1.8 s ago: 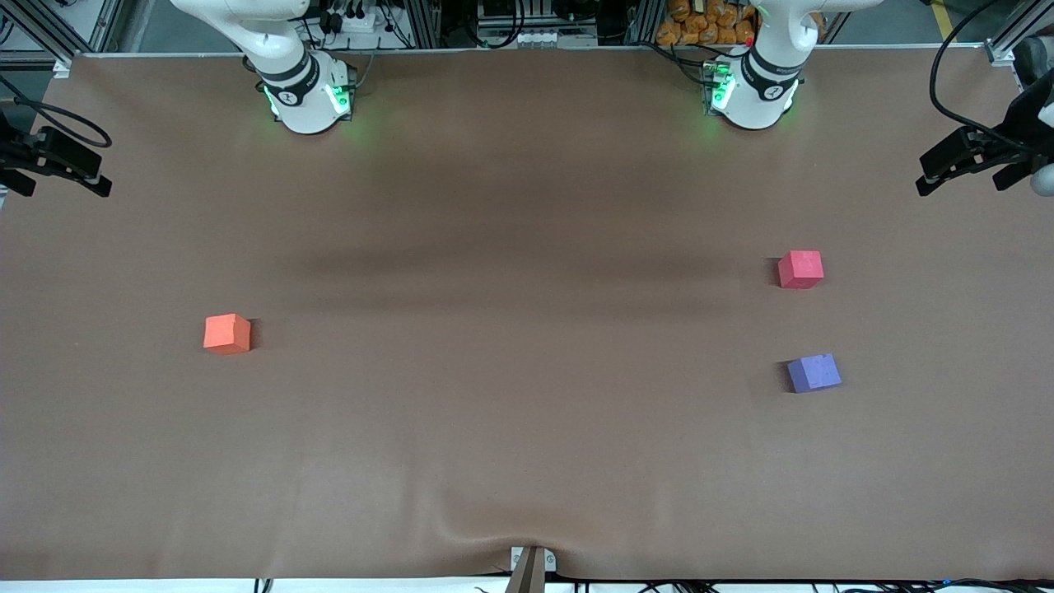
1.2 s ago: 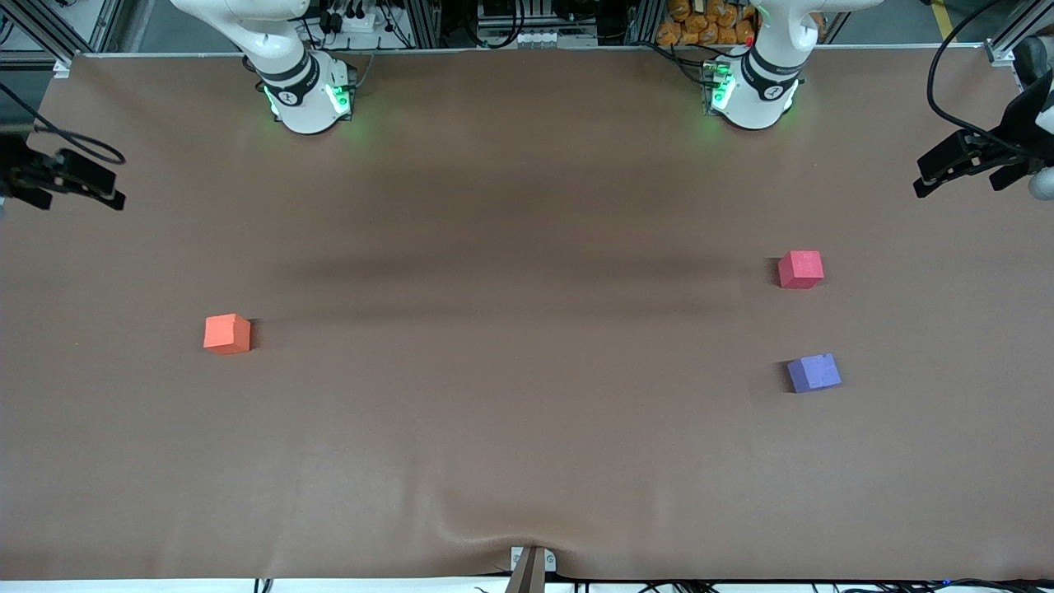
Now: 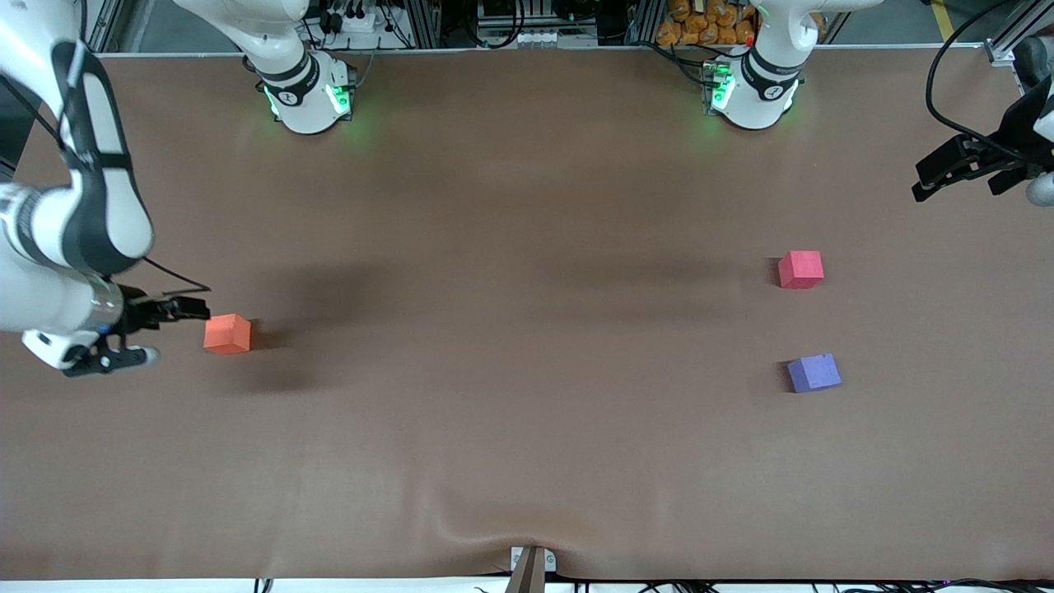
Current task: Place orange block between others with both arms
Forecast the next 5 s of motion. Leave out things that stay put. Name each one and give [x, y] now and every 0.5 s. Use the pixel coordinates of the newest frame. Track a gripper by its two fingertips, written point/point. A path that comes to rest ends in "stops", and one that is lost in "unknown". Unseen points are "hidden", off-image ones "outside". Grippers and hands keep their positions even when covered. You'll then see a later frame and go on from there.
orange block: [227, 333] [227, 333] [227, 333] [229, 333] [244, 339] [259, 344] [374, 327] [463, 307] [505, 294] [520, 285] [520, 283]
robot's left gripper: [918, 196]/[988, 189] [899, 189]/[969, 184] [898, 190]/[968, 185] [890, 201]/[958, 196] [891, 202]/[958, 197] [900, 203]/[968, 196] [900, 203]/[967, 196] [905, 202]/[973, 196] [901, 206]/[968, 199] [893, 221]/[960, 216] [886, 230]/[951, 224]
robot's right gripper: [158, 325]/[205, 316] [186, 350]/[231, 339] [196, 342]/[240, 331] [203, 339]/[245, 329] [215, 336]/[240, 331] [243, 347]/[269, 338] [361, 333]/[383, 321] [461, 307]/[483, 298] [490, 289]/[514, 287] [508, 282]/[532, 282] [501, 286]/[539, 286]

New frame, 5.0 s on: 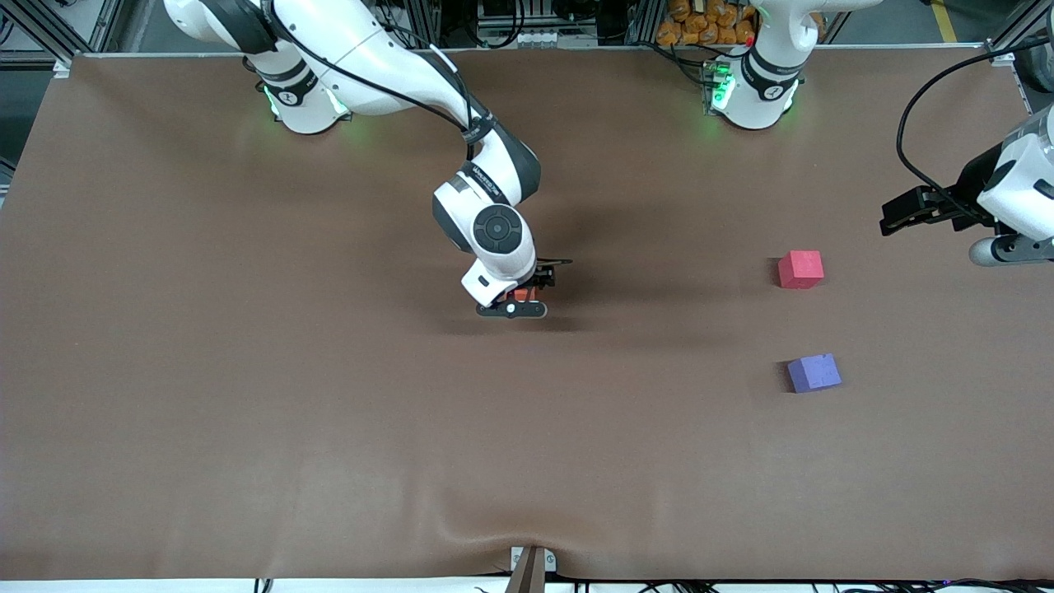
robot's left gripper: [886, 230]/[951, 224] [878, 228]/[945, 224] [860, 231]/[926, 229] [852, 231]/[918, 231] [817, 242]/[882, 246] [803, 249]/[867, 254] [760, 263]/[822, 272] [657, 289]/[714, 295] [571, 306]/[623, 307] [537, 306]/[586, 306] [521, 309]/[569, 308]
robot's right gripper: [501, 286]/[539, 286] [492, 299]/[537, 300] [447, 328]/[493, 326] [377, 356]/[423, 346] [245, 328]/[296, 316] [95, 257]/[156, 249] [40, 203]/[104, 202] [24, 177]/[92, 178] stops

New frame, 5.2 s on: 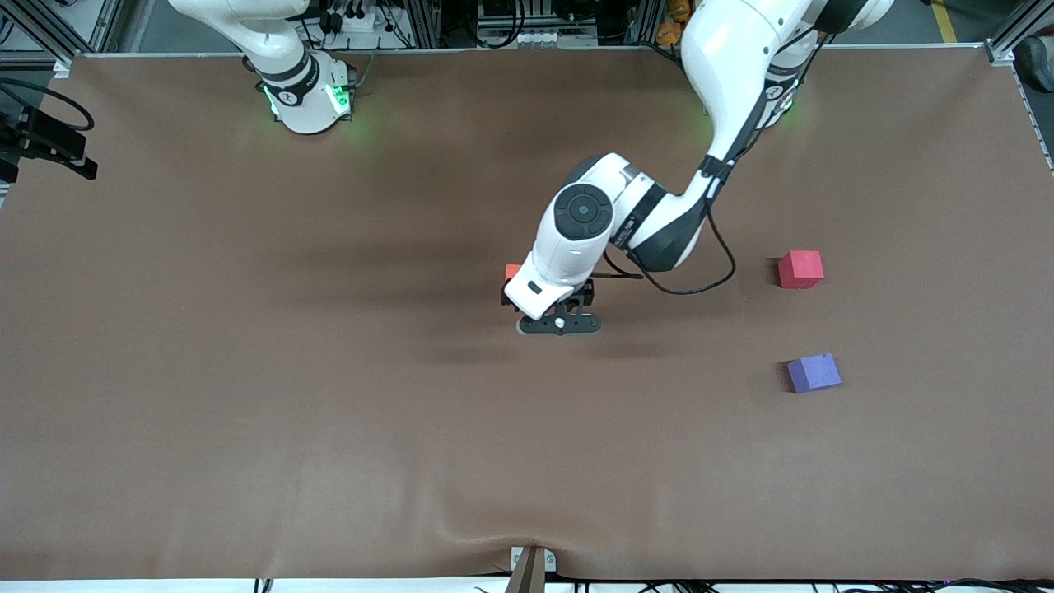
orange block: [520, 283] hidden hidden hidden [520, 283] [520, 283] [520, 286] [622, 323] [708, 342] [760, 338] [812, 333]
robot's left gripper: [518, 306]/[565, 306] [503, 295]/[548, 295] [497, 278]/[541, 283] [502, 278]/[545, 281] [504, 278]/[546, 277] [504, 278]/[544, 276] [506, 280]/[531, 279] [586, 310]/[615, 306] [739, 324]/[770, 321] [809, 317]/[838, 315] [805, 323]/[832, 322]

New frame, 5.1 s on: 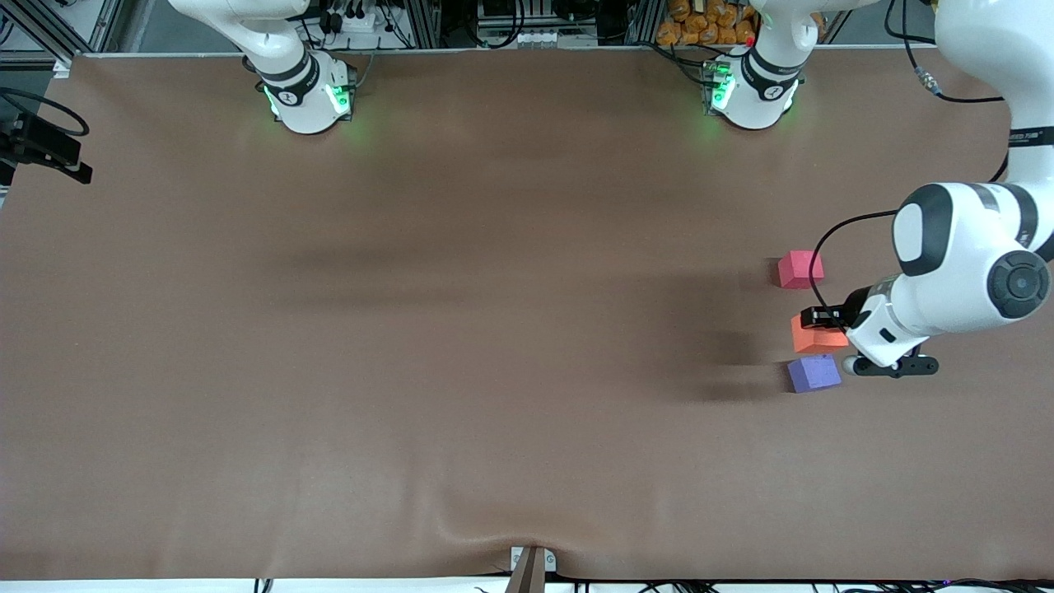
orange block: [819, 333] [800, 322] stops
robot's left gripper: [804, 322]/[831, 322] [786, 311]/[811, 311] [798, 307]/[823, 307] [802, 304]/[826, 303] [798, 309]/[822, 307] [796, 311]/[820, 309] [795, 312]/[818, 311] [789, 313]/[828, 311] [810, 323]/[854, 320] [872, 321]/[927, 317] [944, 300]/[1008, 293]

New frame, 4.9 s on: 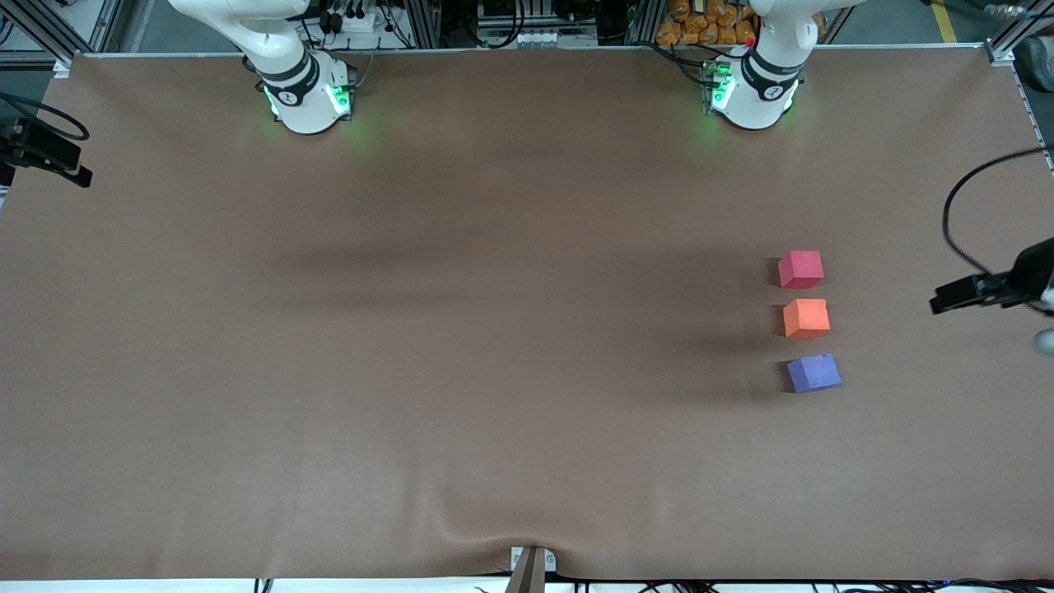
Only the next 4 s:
robot's left gripper: [935, 308]/[997, 302] [942, 266]/[1011, 262] [939, 262]/[1007, 257] [936, 260]/[1004, 256] [936, 260]/[1004, 256] [934, 260]/[1001, 256] [927, 260]/[994, 257] [922, 250]/[989, 249] [918, 215]/[987, 214]

